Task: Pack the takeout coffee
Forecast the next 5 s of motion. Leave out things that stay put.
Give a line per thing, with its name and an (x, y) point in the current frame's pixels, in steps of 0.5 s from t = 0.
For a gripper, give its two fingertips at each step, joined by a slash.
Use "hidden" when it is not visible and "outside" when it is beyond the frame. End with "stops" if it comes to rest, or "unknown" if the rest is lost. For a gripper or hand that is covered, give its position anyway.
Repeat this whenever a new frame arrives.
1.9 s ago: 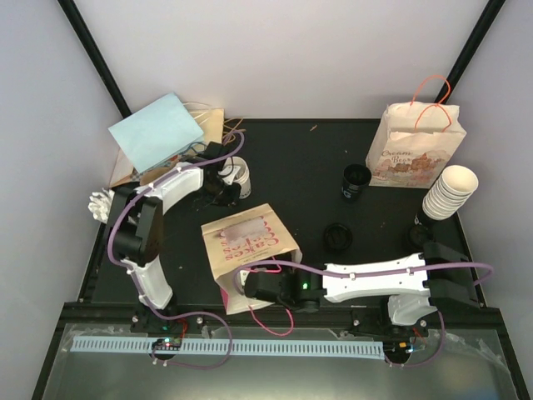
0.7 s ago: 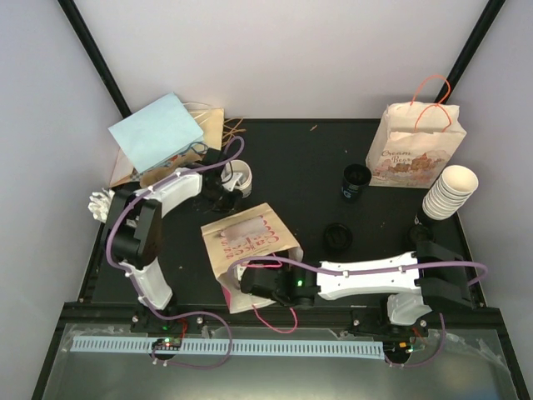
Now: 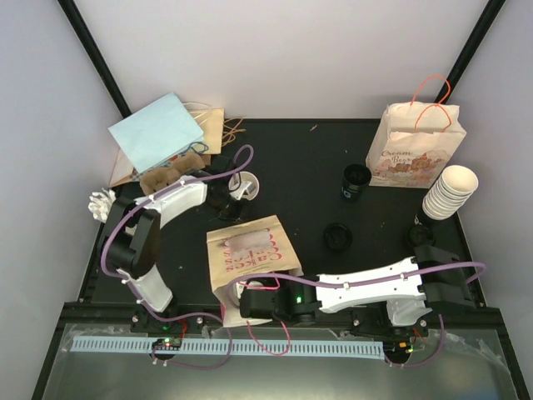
short stack of white paper cups: (244, 185) (245, 183) (246, 182) (247, 181) (247, 181) (255, 174) (263, 175) (259, 179) (257, 181) stops
left gripper: (242, 223)/(236, 227) (244, 222)/(237, 225) (246, 221)/(239, 224) (247, 220)/(241, 223) (247, 220)/(241, 223) (262, 209)/(254, 215) (271, 211)/(264, 217) (266, 219)/(259, 223) (264, 221)/(257, 225) (266, 221)/(260, 225) (269, 220)/(263, 224)

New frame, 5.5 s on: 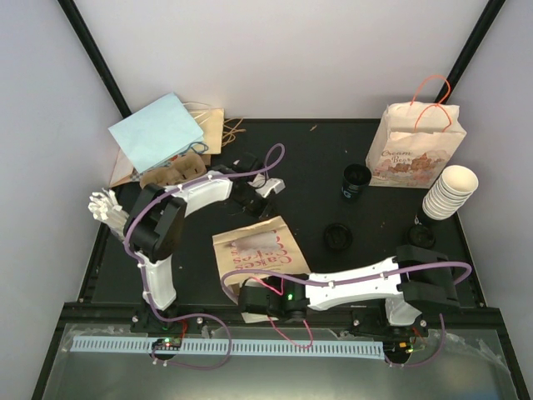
kraft paper bag with pink handles: (261, 267) (262, 268) (266, 269) (265, 270) (265, 268) (265, 266) (268, 265) (275, 263) stops
left gripper: (272, 218)/(266, 223) (273, 218)/(267, 223) (275, 219)/(269, 223) (275, 220)/(269, 224) (275, 220)/(269, 224) (275, 220)/(269, 224) (275, 220)/(270, 225) (274, 220)/(268, 225) (271, 214)/(265, 220) (268, 209)/(262, 216) (256, 211)/(251, 220)
right gripper: (247, 260)/(272, 252) (249, 259)/(273, 252) (253, 260)/(277, 252) (252, 261)/(277, 253) (252, 259)/(277, 252) (252, 256)/(277, 250) (254, 252)/(279, 249) (260, 252)/(285, 247) stops

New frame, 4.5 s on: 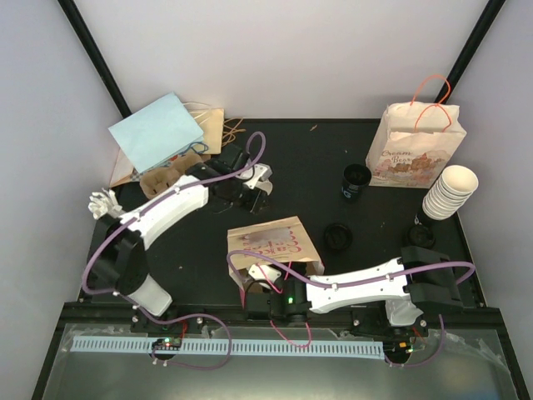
kraft paper bag with pink handles: (274, 263) (272, 262) (269, 260) (266, 258) (265, 257) stops
left gripper: (268, 208)/(261, 216) (255, 212)/(250, 220) (239, 226)/(235, 234) (223, 239)/(220, 247) (217, 258)/(215, 264) (224, 265)/(223, 269) (226, 265)/(224, 268) (224, 264)/(223, 267) (221, 249)/(220, 253) (215, 217)/(215, 222) (220, 197)/(220, 202)
right gripper: (260, 252)/(285, 248) (258, 251)/(283, 247) (255, 249)/(280, 245) (252, 247)/(277, 243) stops

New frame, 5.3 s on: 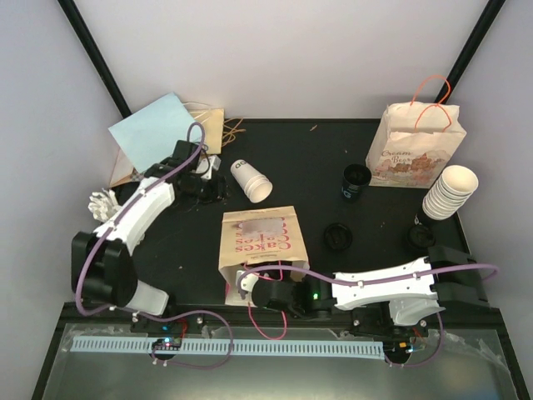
kraft paper bag with pink handles: (262, 256) (262, 256) (262, 256) (261, 255) (262, 256) (264, 259) (262, 260) (261, 262) (259, 263) stops
left gripper: (231, 193)/(229, 198) (233, 201)/(229, 205) (236, 204)/(232, 209) (242, 206)/(237, 210) (246, 207)/(242, 211) (249, 210)/(245, 215) (251, 212)/(247, 217) (252, 213)/(247, 217) stops

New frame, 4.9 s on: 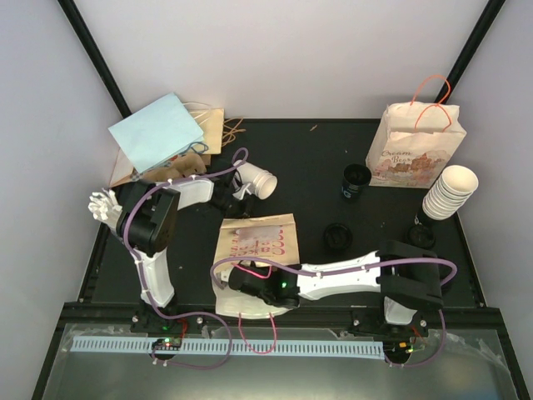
right gripper: (246, 247)/(271, 246) (246, 247)/(271, 246) (246, 246)/(271, 246) (246, 243)/(271, 242) (244, 243)/(269, 244) (241, 243)/(266, 245) (243, 244)/(268, 245) (248, 247)/(273, 247) (250, 250)/(275, 250) (252, 253)/(277, 252) (252, 256)/(277, 256)

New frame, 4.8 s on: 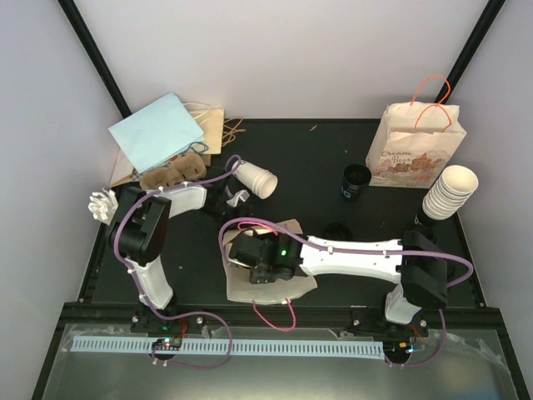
kraft paper bag with pink handles: (267, 262) (263, 258) (264, 261) (264, 261) (264, 261) (264, 260) (261, 256) (272, 248) (295, 239) (295, 222) (294, 221)
left gripper: (252, 223)/(247, 227) (245, 222)/(240, 227) (237, 210)/(232, 219) (228, 207)/(226, 215) (219, 220)/(211, 232) (221, 231)/(216, 239) (225, 231)/(222, 239) (227, 226)/(226, 232) (226, 213)/(225, 217) (237, 216)/(235, 220) (257, 218)/(255, 222)
right gripper: (252, 255)/(277, 254) (252, 259)/(277, 259) (253, 262)/(278, 262) (253, 262)/(278, 262) (253, 262)/(278, 262) (253, 262)/(278, 262) (251, 260)/(276, 261) (254, 255)/(279, 258) (261, 248)/(286, 252) (269, 230)/(293, 238) (277, 233)/(300, 242)

